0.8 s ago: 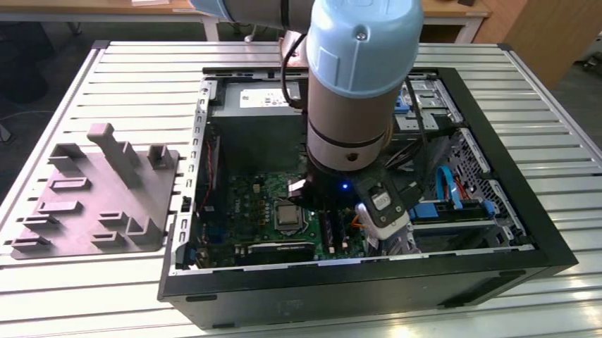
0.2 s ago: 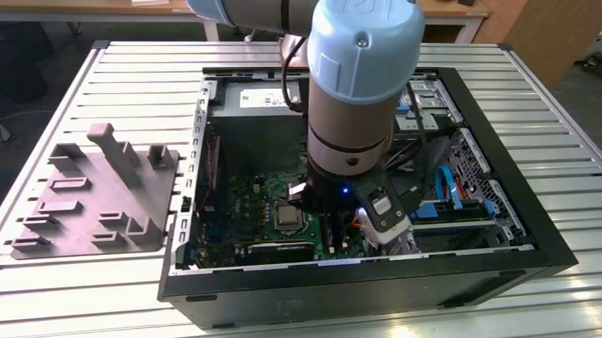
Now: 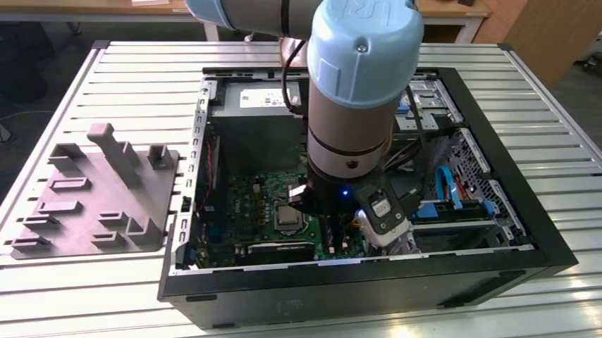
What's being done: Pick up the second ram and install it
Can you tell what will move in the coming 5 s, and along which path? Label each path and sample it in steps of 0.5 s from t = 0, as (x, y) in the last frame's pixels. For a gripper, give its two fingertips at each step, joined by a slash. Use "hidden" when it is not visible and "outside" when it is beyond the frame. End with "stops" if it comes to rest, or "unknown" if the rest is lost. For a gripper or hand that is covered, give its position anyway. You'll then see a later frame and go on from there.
gripper: (334, 224)/(333, 224) (333, 226)/(333, 226) (333, 227)/(333, 227) (333, 227)/(333, 227) (333, 227)/(333, 227) (333, 226)/(333, 226) (334, 222)/(334, 222) (335, 222)/(334, 222) (333, 217)/(333, 217) (332, 210)/(331, 210) (330, 206)/(330, 206)

